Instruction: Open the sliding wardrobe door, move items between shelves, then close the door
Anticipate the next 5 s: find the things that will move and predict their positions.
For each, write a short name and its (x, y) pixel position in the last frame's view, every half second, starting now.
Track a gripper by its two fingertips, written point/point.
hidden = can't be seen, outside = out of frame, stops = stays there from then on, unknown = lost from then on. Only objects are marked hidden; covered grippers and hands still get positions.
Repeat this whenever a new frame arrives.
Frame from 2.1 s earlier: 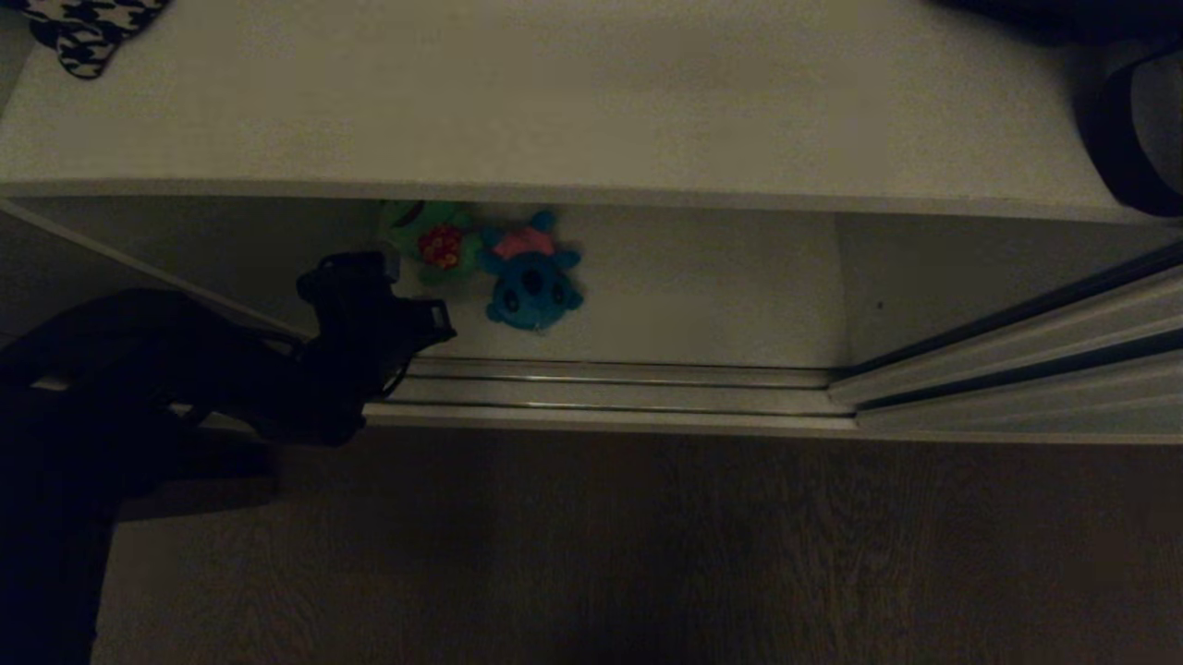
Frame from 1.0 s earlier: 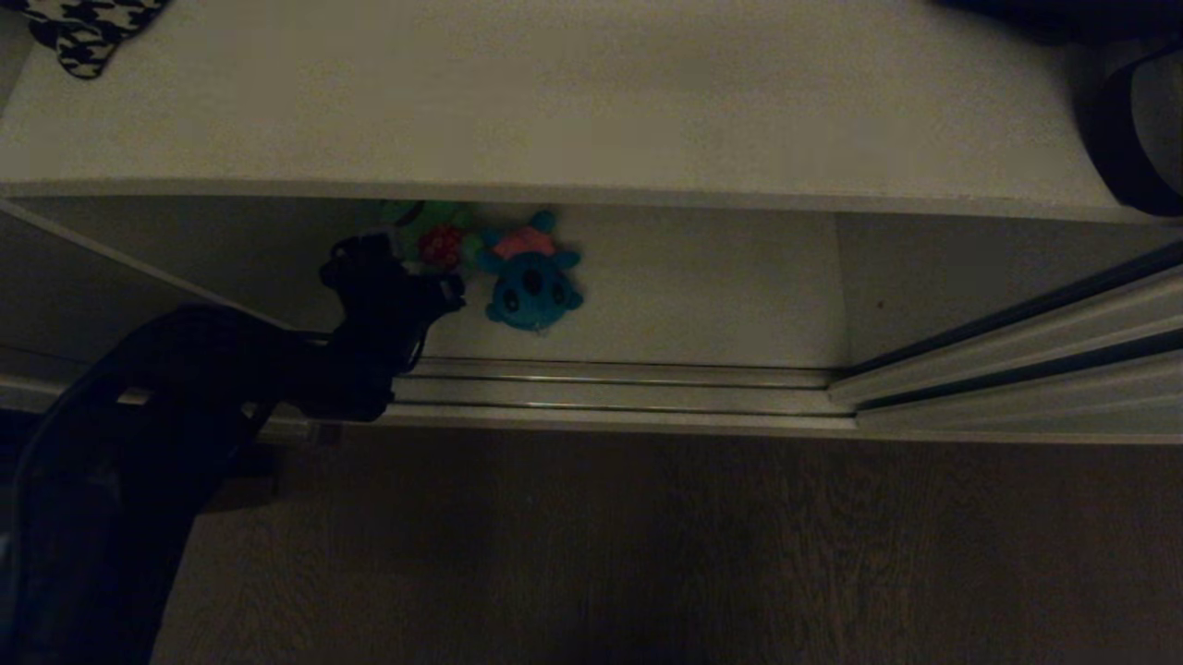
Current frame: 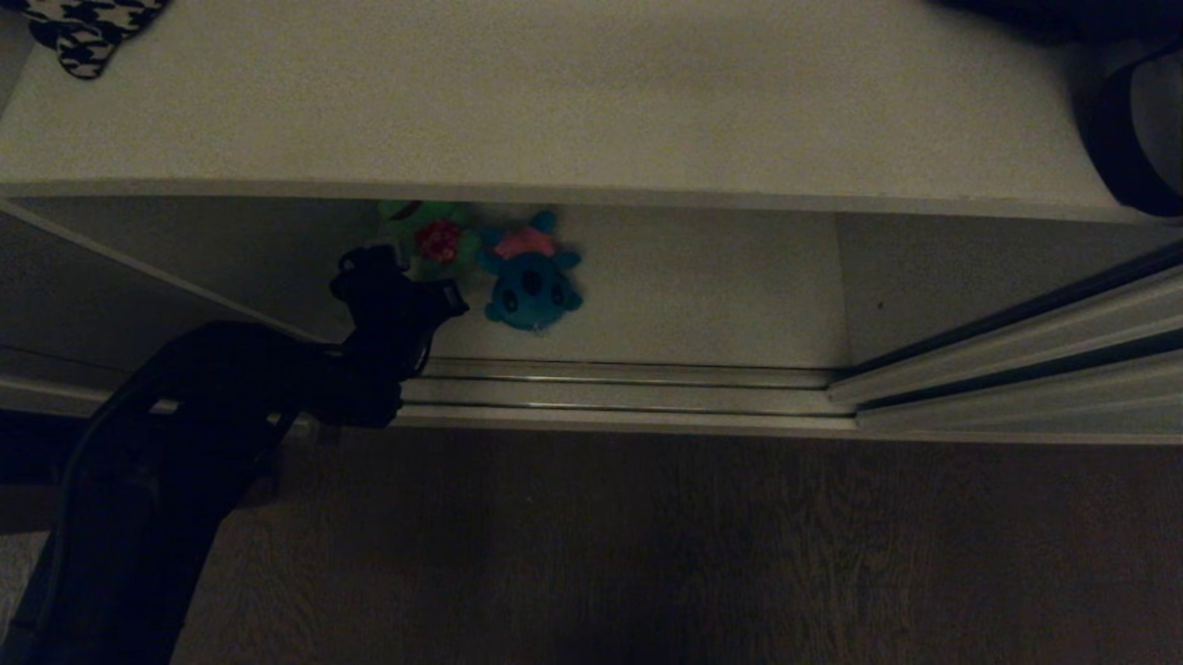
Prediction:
green plush toy: (427, 235) (427, 242) (445, 278) (434, 316) (398, 362) (320, 418) (228, 507) (137, 596) (64, 571) (17, 304) (37, 65)
blue plush toy with pink shirt: (530, 275) (532, 275) (545, 280) (548, 300) stops
robot's left gripper: (415, 270)/(432, 267) (422, 277)/(424, 277) (429, 307)/(430, 307) (420, 342)/(421, 342) (363, 391)/(365, 390) (280, 452)/(283, 452) (142, 634)/(144, 635) outside outside stops

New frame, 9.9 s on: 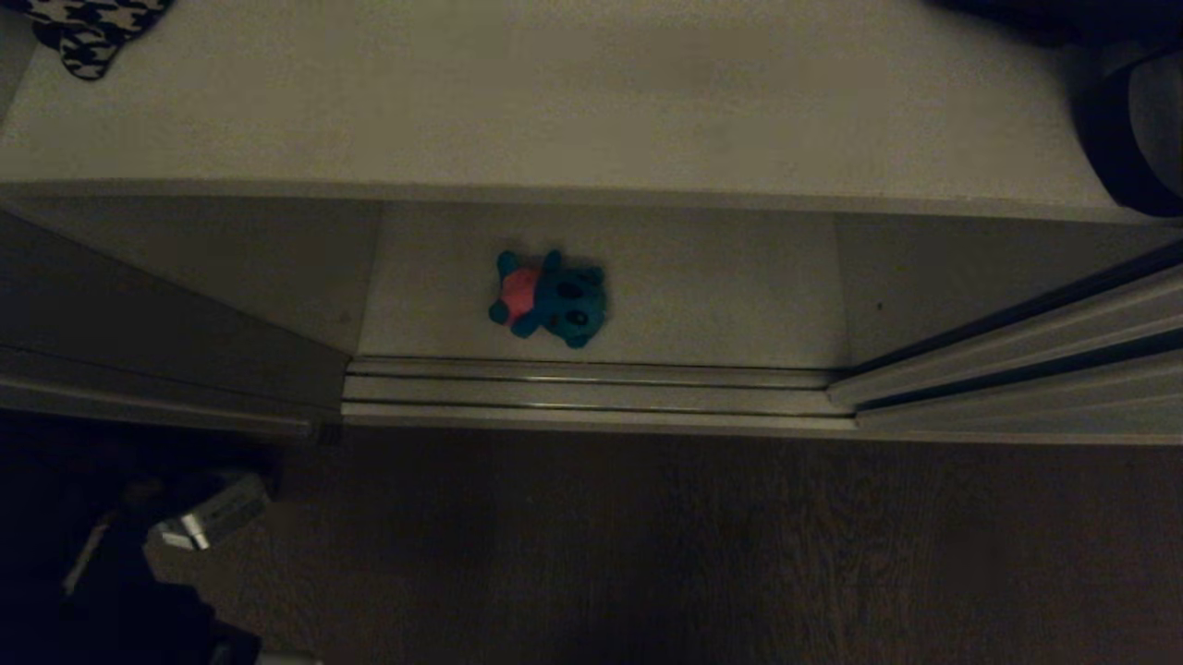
robot's left gripper: (293, 656)/(295, 657) (394, 548)/(395, 548) (439, 449)/(440, 449) (481, 399)/(482, 399) (502, 367)/(513, 366) (506, 338)/(552, 329) (517, 323)/(573, 311) (527, 318)/(587, 306) (530, 313)/(590, 303) (548, 305)/(567, 302) (542, 334)/(545, 333)

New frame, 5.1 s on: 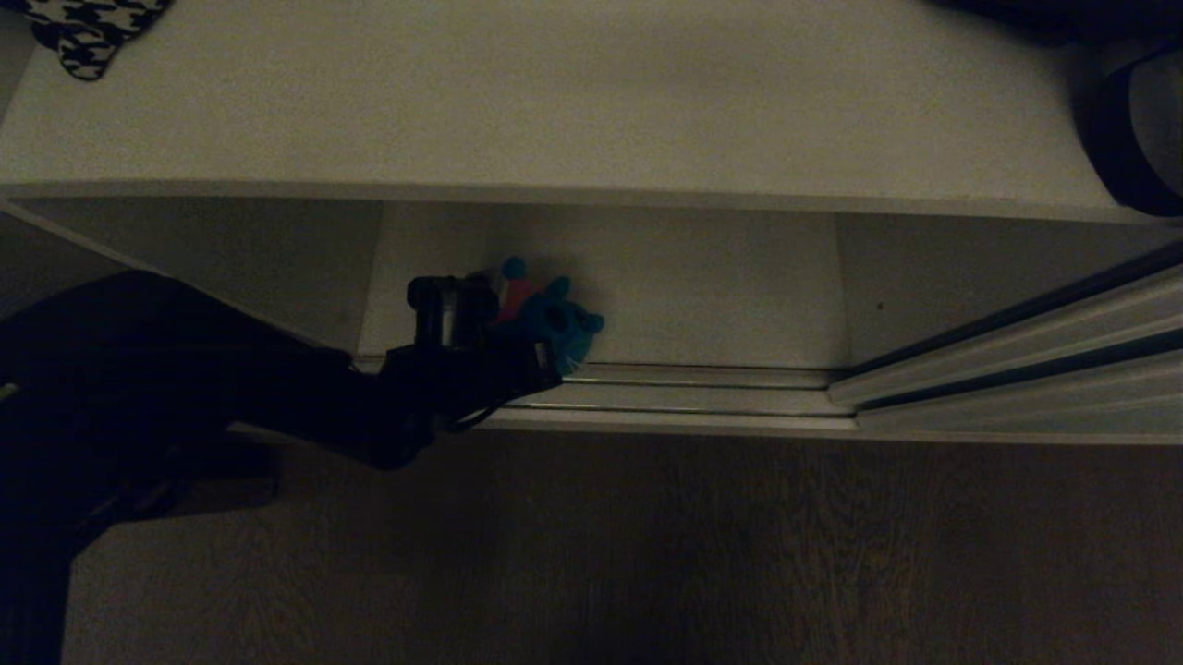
blue plush toy with pink shirt: (542, 320) (481, 370) (392, 454) (276, 513) (129, 443) (242, 97) (470, 29) (605, 4) (717, 4) hidden hidden
robot's left gripper: (532, 344)/(536, 344) (473, 403)/(477, 403) (368, 496)/(373, 498) (204, 605)/(207, 613) outside (126, 112)/(123, 111) outside outside outside outside outside

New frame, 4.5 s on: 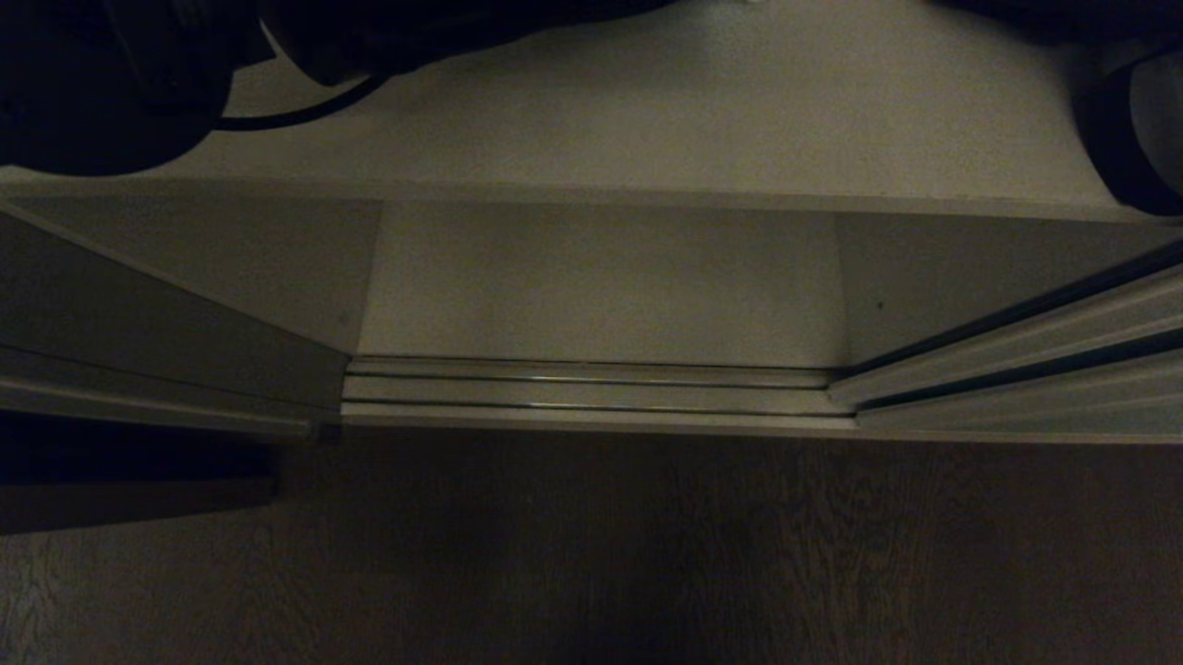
robot's left gripper: outside outside outside outside (320, 168)/(322, 168) outside outside outside outside stops

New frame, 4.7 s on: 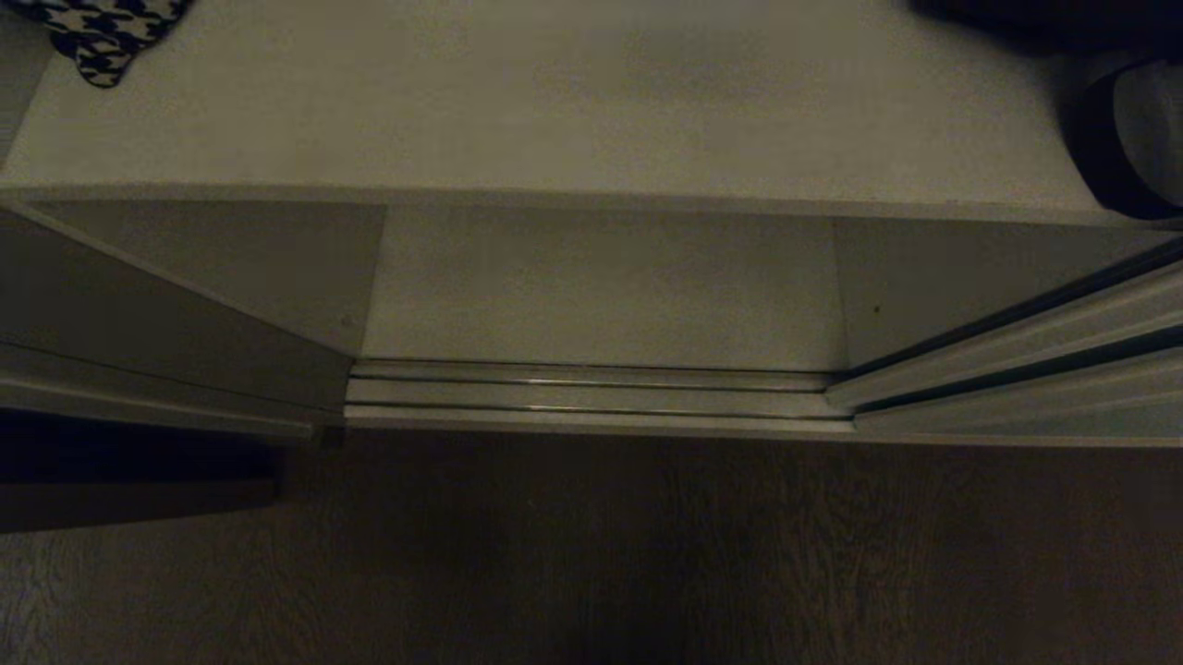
green plush toy: hidden hidden (471, 59) (484, 97) (500, 146) (503, 153) stops
blue plush toy with pink shirt: hidden hidden (640, 81) (636, 116) (632, 161) stops

